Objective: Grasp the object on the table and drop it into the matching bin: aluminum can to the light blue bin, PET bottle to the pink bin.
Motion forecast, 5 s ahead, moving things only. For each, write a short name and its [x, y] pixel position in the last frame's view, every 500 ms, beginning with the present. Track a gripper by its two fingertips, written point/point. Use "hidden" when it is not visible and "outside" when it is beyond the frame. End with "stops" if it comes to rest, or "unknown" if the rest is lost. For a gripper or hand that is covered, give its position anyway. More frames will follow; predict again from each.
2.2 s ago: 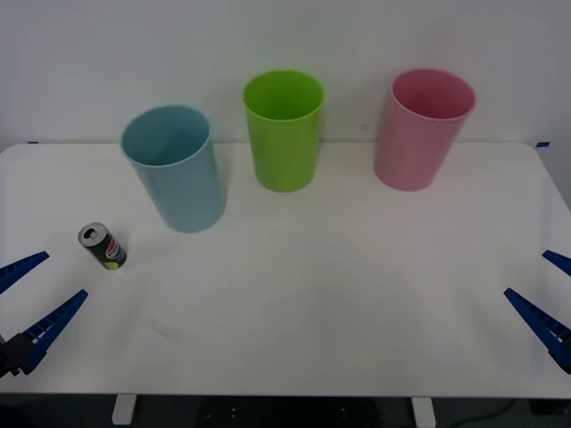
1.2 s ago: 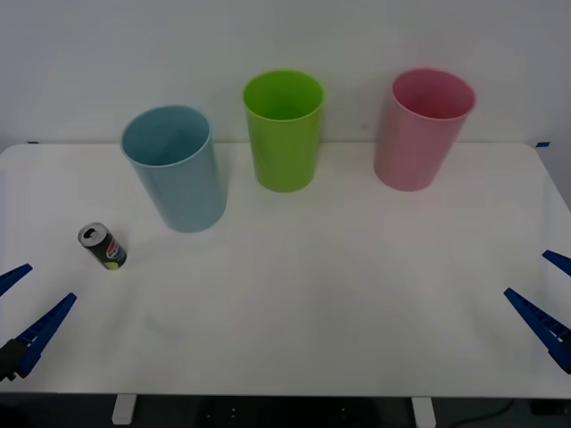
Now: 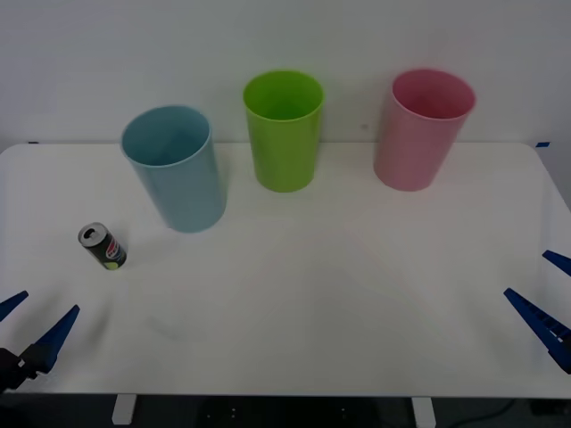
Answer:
black Pepsi can: [103, 246] [103, 246] [103, 246] [103, 246] [103, 246] [103, 246] [102, 246] [101, 244] [98, 237] [87, 218] [73, 197]
robot's left gripper: [73, 311]/[26, 298] [86, 294]/[42, 285] [101, 277]/[56, 269] [113, 262]/[70, 255] [124, 249]/[81, 243] [129, 244]/[86, 238] [120, 242]/[99, 239] [113, 240]/[111, 240] [110, 231]/[108, 231] [101, 212]/[98, 212] [87, 190]/[85, 189]

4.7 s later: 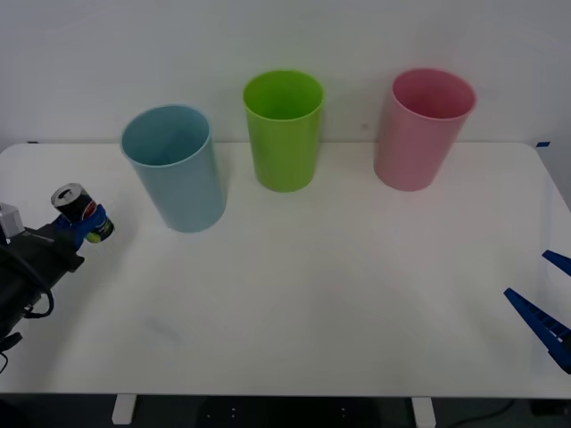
black Pepsi can: [83, 212] [69, 189] [53, 152] [53, 122] [85, 104] [118, 91] [136, 88] [160, 130] hidden hidden hidden
robot's left gripper: [96, 205]/[94, 205] [84, 181]/[81, 180] [69, 146]/[67, 145] [57, 108]/[54, 107] [95, 93]/[92, 92] [138, 86]/[135, 85] [155, 83]/[152, 82] [164, 87]/[143, 77] [174, 93]/[133, 74] [157, 100]/[118, 81] [104, 131]/[69, 107]

